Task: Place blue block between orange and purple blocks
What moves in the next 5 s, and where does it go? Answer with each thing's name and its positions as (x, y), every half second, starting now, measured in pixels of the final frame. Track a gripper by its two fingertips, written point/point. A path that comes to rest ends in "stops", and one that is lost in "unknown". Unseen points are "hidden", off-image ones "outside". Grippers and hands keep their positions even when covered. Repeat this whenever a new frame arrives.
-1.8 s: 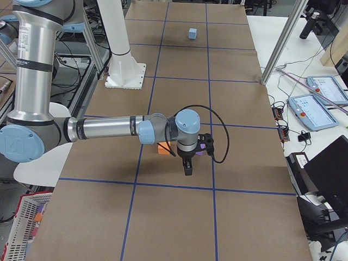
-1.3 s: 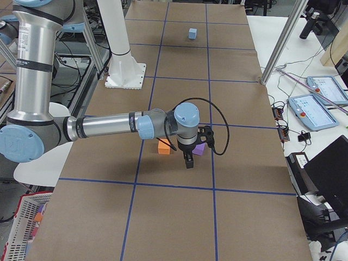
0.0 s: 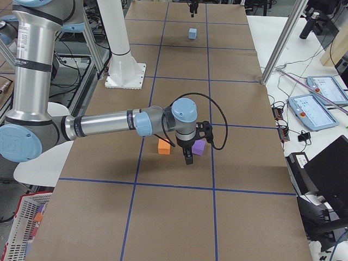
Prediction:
light blue block: (192, 34) (192, 34) (192, 34) (193, 34) (195, 35) (196, 52) (197, 69) (196, 73) (195, 74) stops
robot's left gripper: (195, 16)/(191, 20) (193, 26)/(191, 30) (194, 32)/(191, 37) (193, 35)/(191, 39) (196, 37)/(194, 40) (199, 51)/(198, 54) (197, 70)/(197, 74) (194, 75)/(194, 81) (197, 67)/(196, 74) (209, 44)/(207, 51) (204, 32)/(203, 38)
robot's right gripper: (185, 144)/(189, 162) (184, 144)/(188, 162) (183, 146)/(186, 163) (181, 147)/(184, 165) (181, 148)/(184, 165) (181, 148)/(184, 165) (181, 148)/(184, 166) (181, 148)/(184, 166) (183, 138)/(187, 155) (191, 108)/(197, 124) (197, 68)/(201, 82)

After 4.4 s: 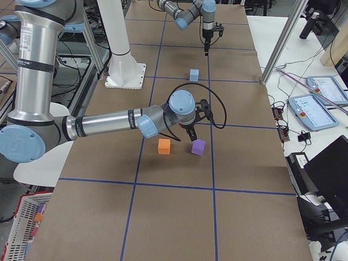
light blue block: (194, 76) (194, 76) (194, 76) (194, 76) (194, 76) (194, 76) (194, 76) (197, 76) (201, 86) (202, 101) (197, 114)
robot's left gripper: (206, 50)/(205, 57) (204, 35)/(203, 41) (204, 20)/(202, 26) outside/(198, 2) outside outside outside stops
robot's right gripper: (187, 118)/(193, 135) (198, 73)/(202, 87) (194, 61)/(197, 72) (196, 62)/(197, 71) (195, 66)/(196, 73) (194, 69)/(194, 77) (194, 73)/(194, 79) (197, 74)/(196, 79) (203, 81)/(203, 87) (201, 99)/(203, 106) (196, 116)/(197, 124)

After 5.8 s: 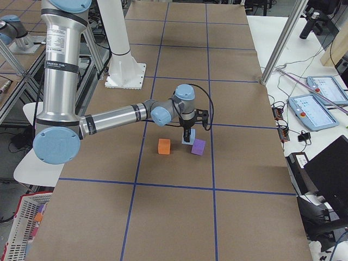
light blue block: (189, 136) (185, 140) (182, 144) stops
robot's right gripper: (188, 133)/(188, 142) (184, 135)/(183, 144) (182, 141)/(182, 149) (181, 140)/(181, 150) (183, 134)/(183, 147) (185, 150)/(188, 166) (171, 168)/(174, 187) (169, 173)/(171, 192) stops

